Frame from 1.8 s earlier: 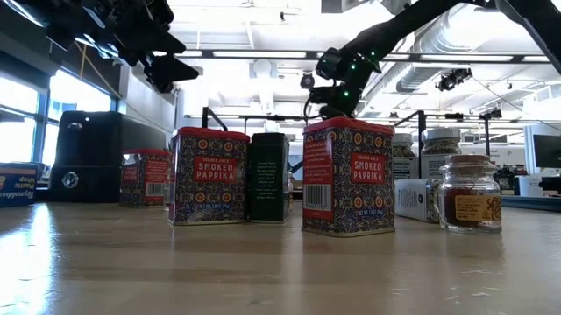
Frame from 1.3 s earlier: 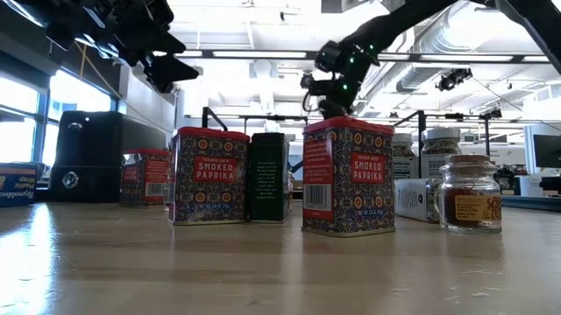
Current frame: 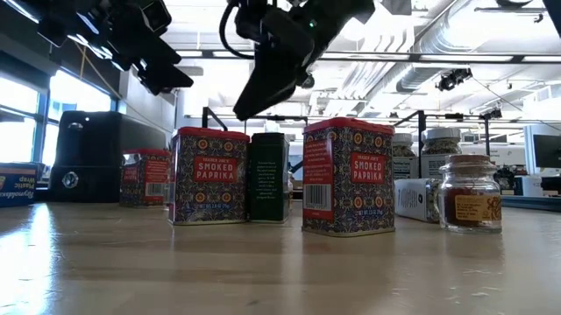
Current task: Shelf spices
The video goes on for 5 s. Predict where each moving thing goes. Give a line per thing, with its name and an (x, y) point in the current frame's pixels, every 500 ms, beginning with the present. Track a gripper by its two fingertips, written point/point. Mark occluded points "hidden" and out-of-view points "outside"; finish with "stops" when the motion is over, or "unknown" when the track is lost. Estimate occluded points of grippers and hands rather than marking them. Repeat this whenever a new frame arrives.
dark green spice tin: (268, 178) (270, 178) (269, 156) (279, 131) (314, 142) hidden hidden hidden hidden hidden hidden
robot's right gripper: (238, 110)/(239, 115) (244, 149)/(246, 153) (251, 152)/(252, 153) (267, 96)/(266, 96) (320, 142)/(319, 141) (329, 149)/(328, 147) (337, 149)/(335, 145) (335, 146)/(330, 140) (341, 147)/(340, 144) stops

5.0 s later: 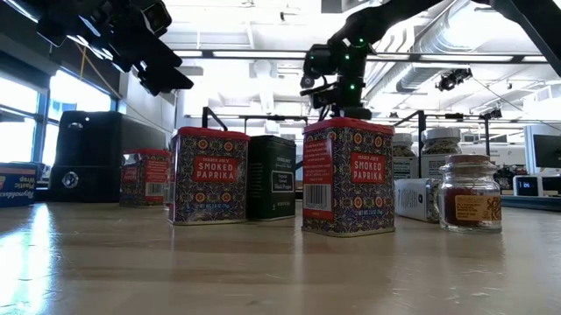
robot's right gripper: (342, 149)/(339, 147) (340, 146)/(337, 143) (342, 144)/(339, 141) (328, 137)/(325, 134) (297, 113)/(290, 111) (274, 88)/(252, 97) (282, 145)/(257, 147) (275, 156)/(265, 157) (290, 85)/(284, 86) (329, 130)/(327, 130) (340, 144)/(339, 144)

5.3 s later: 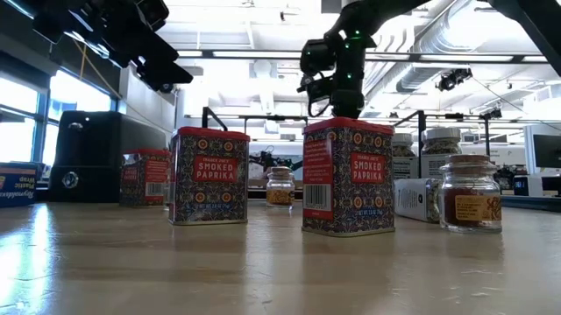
robot's right gripper: (341, 145)/(341, 145) (342, 145)/(342, 145) (344, 145)/(344, 145) (345, 146)/(345, 145) (342, 141)/(340, 137) (349, 137)/(342, 138) (350, 143)/(348, 144) (353, 151)/(349, 150) (333, 130)/(329, 130) (222, 59)/(218, 74) (274, 123)/(266, 131)

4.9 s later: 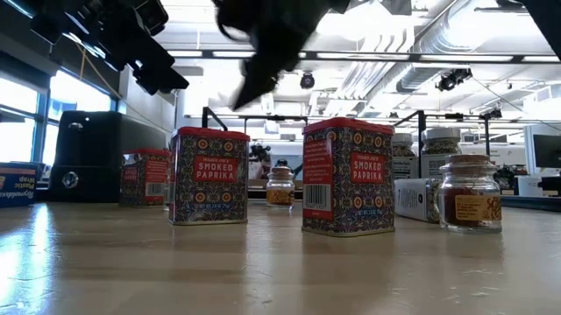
robot's left gripper: (189, 85)/(175, 64) (201, 74)/(191, 56) (196, 90)/(187, 73) (198, 83)/(189, 65) (199, 81)/(190, 62) stops
robot's right gripper: (243, 99)/(237, 110) (313, 130)/(301, 142) (342, 120)/(327, 129) (348, 161)/(342, 166) (342, 177)/(338, 179) (333, 182)/(332, 182) (291, 97)/(294, 99) (295, 138)/(298, 139) (301, 160)/(304, 161) (303, 165)/(307, 166) (308, 168)/(312, 168)

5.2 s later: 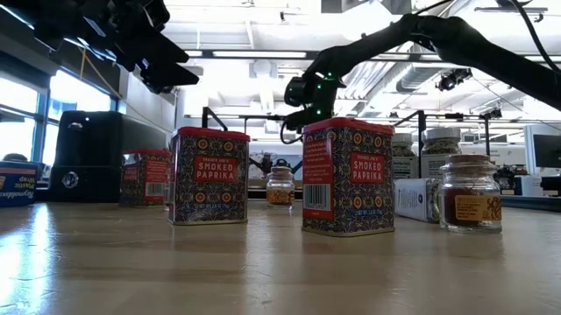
glass saffron jar with orange label: (470, 194) (470, 194) (470, 194) (470, 194) (470, 194) (470, 194) (435, 152) (329, 88) (300, 126) (302, 162) hidden
robot's right gripper: (308, 169)/(312, 168) (305, 161)/(310, 161) (302, 75)/(300, 79) (390, 50)/(377, 76) (467, 120)/(418, 138) (491, 179)/(431, 178) (450, 158)/(417, 160) (319, 62)/(314, 66) (293, 125)/(295, 126) (304, 157)/(307, 157) (308, 158)/(313, 155)

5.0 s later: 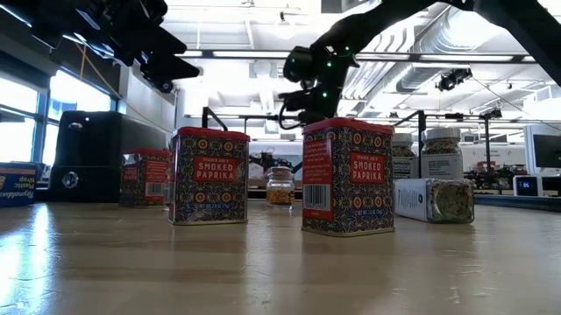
robot's left gripper: (200, 72)/(188, 52) (199, 72)/(188, 51) (199, 72)/(187, 50) (199, 72)/(187, 51) (199, 72)/(187, 51) (192, 83)/(180, 62) stops
robot's right gripper: (308, 158)/(313, 155) (308, 135)/(311, 134) (319, 153)/(320, 153) (310, 159)/(312, 157) (305, 142)/(307, 140) (281, 119)/(277, 123) (279, 152)/(278, 153) (274, 176)/(275, 175) (274, 171)/(275, 172) (293, 137)/(295, 137) (311, 126)/(308, 130)

